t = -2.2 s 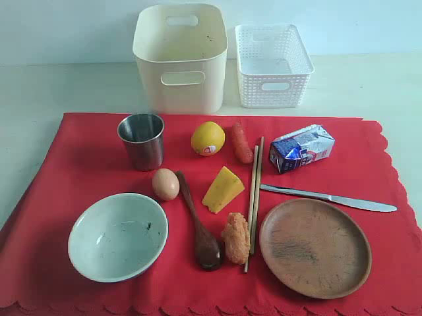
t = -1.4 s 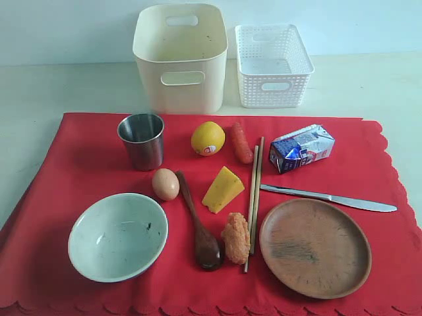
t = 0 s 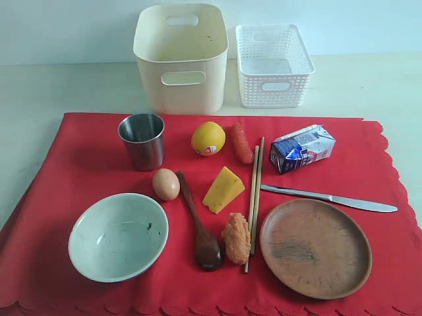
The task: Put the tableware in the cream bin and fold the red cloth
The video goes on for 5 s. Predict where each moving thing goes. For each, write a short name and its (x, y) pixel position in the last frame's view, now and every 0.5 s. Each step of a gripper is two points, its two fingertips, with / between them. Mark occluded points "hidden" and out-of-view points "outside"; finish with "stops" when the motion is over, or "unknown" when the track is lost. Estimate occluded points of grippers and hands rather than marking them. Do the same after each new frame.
fried chicken piece: (236, 238) (236, 238) (236, 238) (236, 238) (238, 238) (227, 204) (250, 110) (267, 59) (265, 53) (253, 74) (261, 89)
robot's right gripper: outside (398, 176)/(398, 176) (282, 200)/(298, 196) (210, 243)/(242, 220) (212, 238)/(242, 215) (218, 239)/(241, 221) (231, 106)/(257, 96) (262, 53)/(285, 48) (254, 45)/(275, 41) (252, 44)/(278, 40) (247, 44)/(277, 37)

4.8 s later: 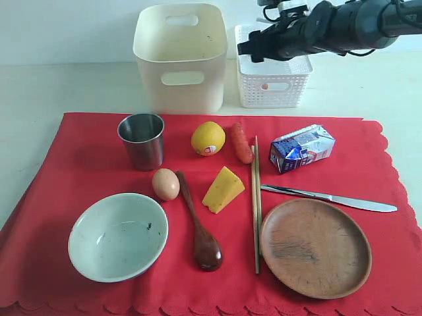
red sausage: (241, 143) (241, 143) (241, 143) (241, 143) (243, 143) (243, 135) (249, 102) (275, 49) (279, 30) (271, 40) (267, 55)
robot's right gripper: (248, 52)/(278, 47) (258, 27)/(276, 23) (236, 104)/(236, 104) (229, 131)/(247, 121) (229, 149)/(246, 137) (230, 149)/(245, 139) (226, 106)/(243, 96) (255, 40)/(275, 33) (267, 27)/(286, 23) (258, 41)/(275, 37) (257, 54)/(274, 52)

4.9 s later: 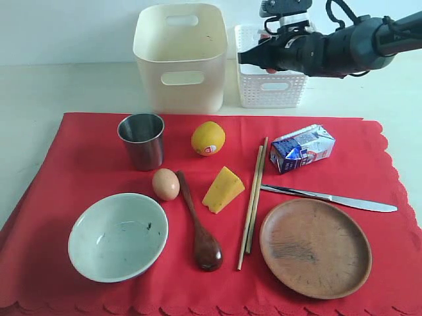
red sausage: (268, 53) (266, 66) (280, 79) (282, 78) (282, 78) (282, 78) hidden hidden hidden hidden hidden
robot's right gripper: (257, 53)/(274, 51) (254, 54)/(277, 51) (248, 57)/(282, 53) (254, 37)/(282, 33) (284, 19)/(284, 18) (224, 78)/(225, 78) (190, 134)/(218, 118) (187, 142)/(220, 118) (186, 148)/(218, 124) (187, 145)/(213, 125) (187, 146)/(213, 126)

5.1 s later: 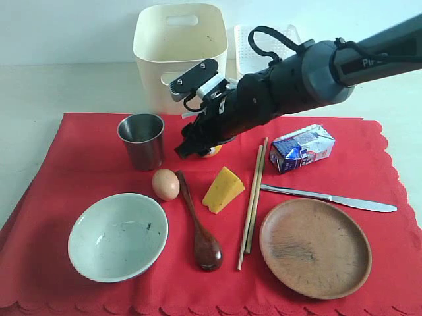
yellow lemon with sticker: (207, 140) (207, 139) (207, 122) (217, 83) (244, 24) (272, 25) (279, 38) (274, 53) (273, 63) (272, 85) (272, 89)
robot's right gripper: (188, 146)/(214, 127) (194, 163)/(222, 141) (197, 158)/(222, 138) (192, 104)/(222, 82) (243, 28)/(279, 13) (271, 31)/(306, 19) (265, 47)/(297, 41) (257, 67)/(288, 62) (257, 67)/(288, 62) (254, 53)/(294, 47) (270, 5)/(301, 1)

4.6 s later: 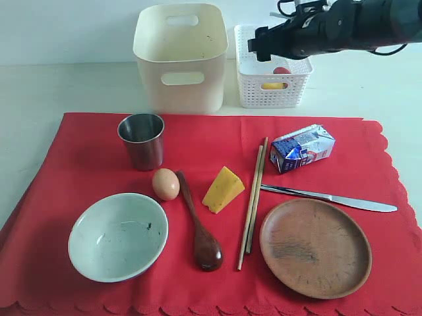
brown egg: (166, 184) (166, 184) (166, 184) (166, 184) (166, 184) (166, 184) (166, 185) (167, 184) (169, 180) (166, 173) (166, 134)
robot's right gripper: (255, 46)/(296, 40) outside outside (252, 64)/(252, 64) (180, 132)/(180, 132) (153, 180)/(165, 168) (140, 166)/(160, 149) (150, 173)/(175, 152) (155, 191)/(180, 170) (154, 189)/(178, 171) (142, 148)/(169, 130)

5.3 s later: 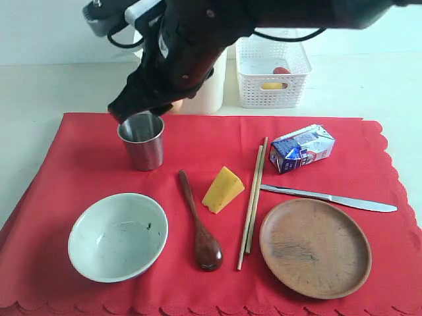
brown egg: (168, 98) (207, 57) (272, 29) hidden hidden hidden hidden (256, 70) stops
robot's right gripper: (147, 104)/(175, 83) (188, 61)/(217, 42) (254, 33)/(283, 19) (268, 47)/(293, 38) (259, 62)/(282, 55) (249, 64)/(287, 55) (284, 31)/(326, 23) (340, 45)/(340, 45) (330, 126)/(330, 126) (307, 150)/(323, 119) (305, 156)/(304, 113)

